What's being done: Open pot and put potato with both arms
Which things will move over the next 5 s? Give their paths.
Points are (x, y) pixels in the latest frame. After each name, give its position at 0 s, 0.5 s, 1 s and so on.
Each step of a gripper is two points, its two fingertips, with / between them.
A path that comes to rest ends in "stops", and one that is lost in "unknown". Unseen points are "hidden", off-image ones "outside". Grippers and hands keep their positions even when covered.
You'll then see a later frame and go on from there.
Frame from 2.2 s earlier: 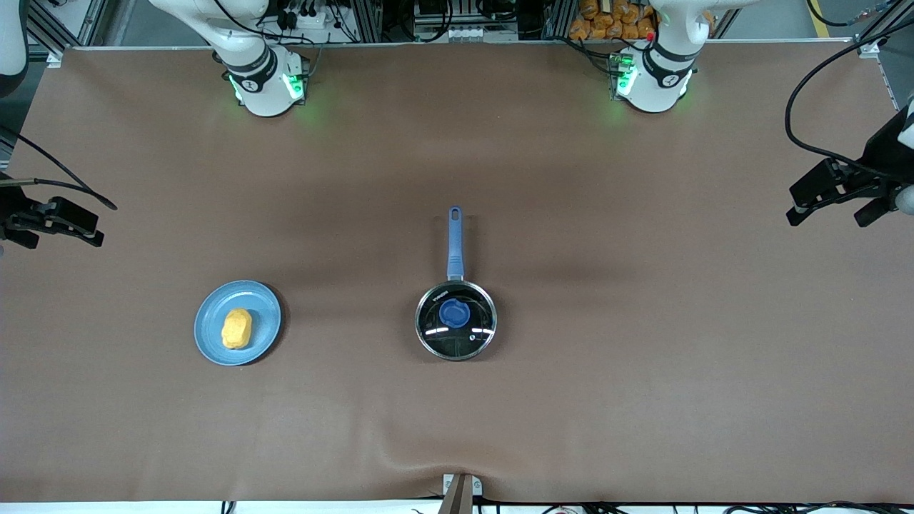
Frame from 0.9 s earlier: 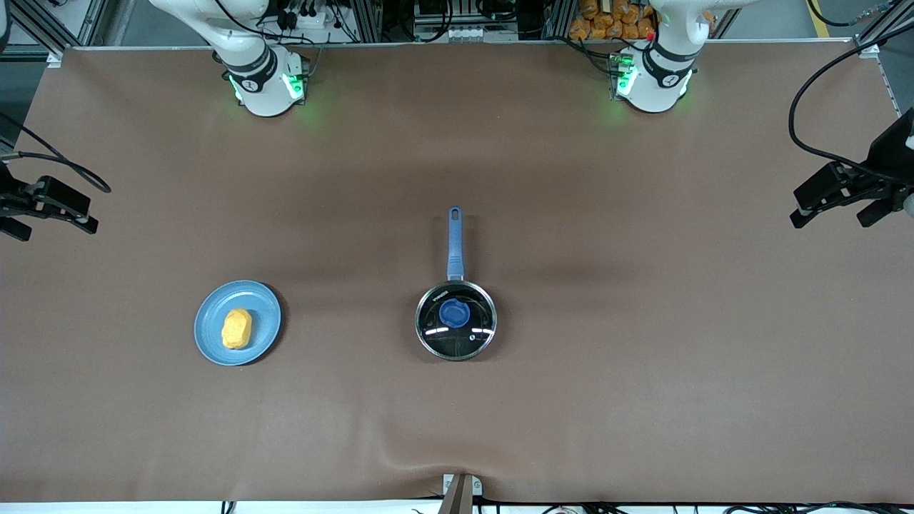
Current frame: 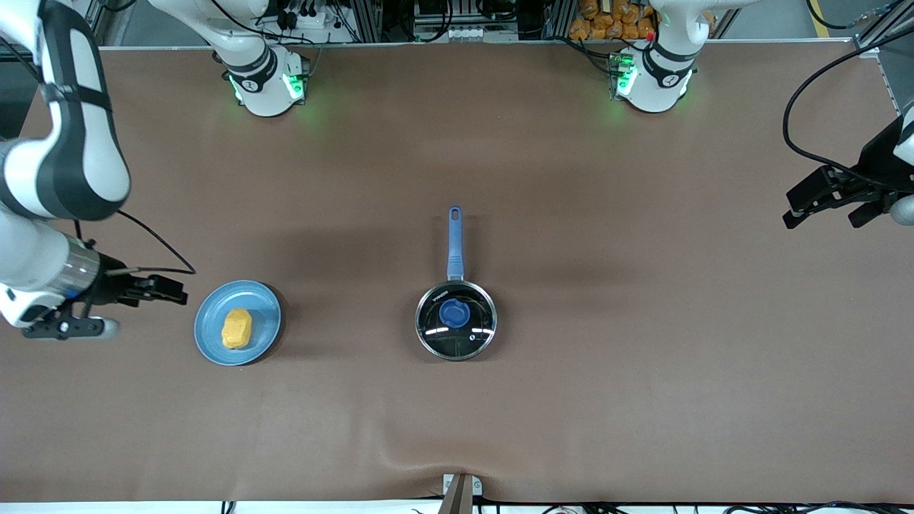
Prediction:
robot's left gripper: (788, 225)/(849, 223) (738, 232)/(795, 233) (615, 239)/(667, 235) (511, 263)/(558, 256) (456, 282)/(499, 275) (438, 300)/(480, 295) (438, 306)/(479, 302) (437, 313)/(478, 310) (435, 317)/(476, 314) stops
robot's right gripper: (140, 302)/(184, 300) (150, 305)/(193, 303) (166, 314)/(205, 315) (195, 330)/(230, 334) (220, 333)/(252, 339) (233, 331)/(258, 336) (233, 333)/(253, 335) (222, 329)/(244, 330) stops

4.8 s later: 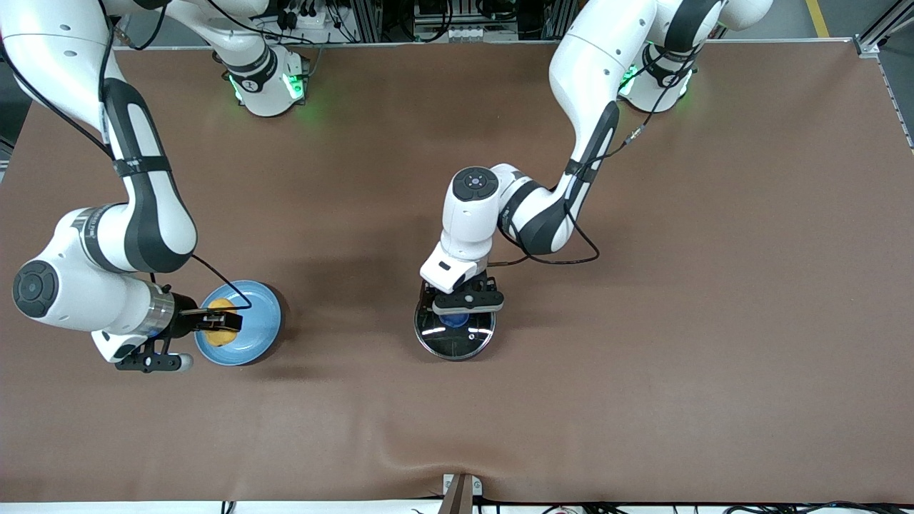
yellow potato: (220, 323) (220, 323) (243, 320) (297, 317) (385, 316) (434, 323) (448, 331) hidden hidden hidden (461, 323)
glass lid with blue knob: (454, 320) (454, 318) (467, 318) (525, 313) (599, 300) (637, 297) (641, 300) (636, 303) stops
robot's left gripper: (434, 316)/(473, 313) (439, 318)/(462, 316) (452, 318)/(472, 315) (510, 312)/(531, 309) (590, 294)/(611, 294) (632, 290)/(651, 293) (632, 294)/(651, 296) (625, 298)/(646, 301) (620, 303)/(660, 310) (655, 286)/(703, 292) (739, 221)/(799, 224)
robot's right gripper: (216, 327)/(239, 327) (217, 327)/(240, 327) (238, 325)/(261, 324) (286, 322)/(311, 319) (379, 316)/(404, 313) (428, 323)/(452, 318) (440, 334)/(463, 329) (445, 332)/(467, 327) (451, 328)/(473, 323) (451, 328)/(475, 322) (443, 337)/(481, 328)

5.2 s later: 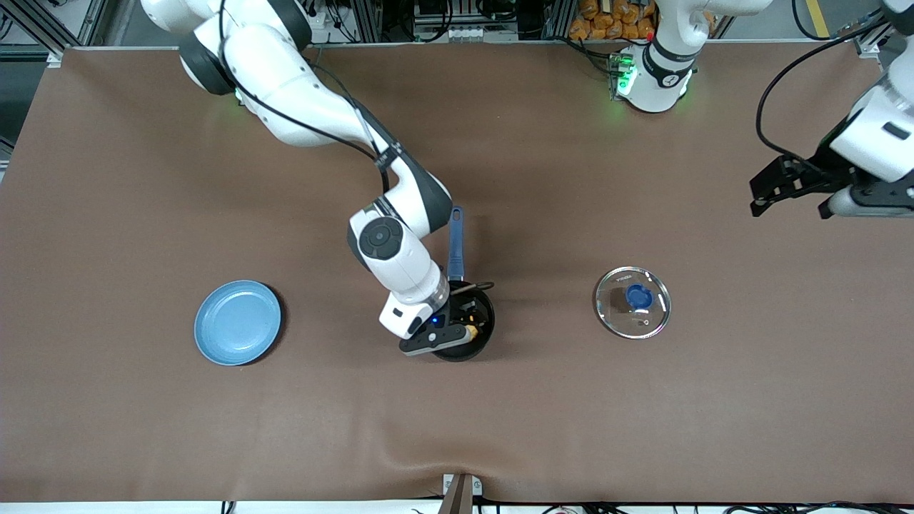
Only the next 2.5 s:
robot's left gripper: (755, 213)/(818, 214) (767, 219)/(828, 214) (770, 222)/(828, 218) (768, 226)/(829, 229) (766, 228)/(827, 230) (773, 229)/(835, 230)
robot's right gripper: (440, 340)/(479, 329) (369, 327)/(418, 320) (219, 278)/(276, 282) (76, 245)/(138, 248) outside/(42, 214) outside/(38, 215)

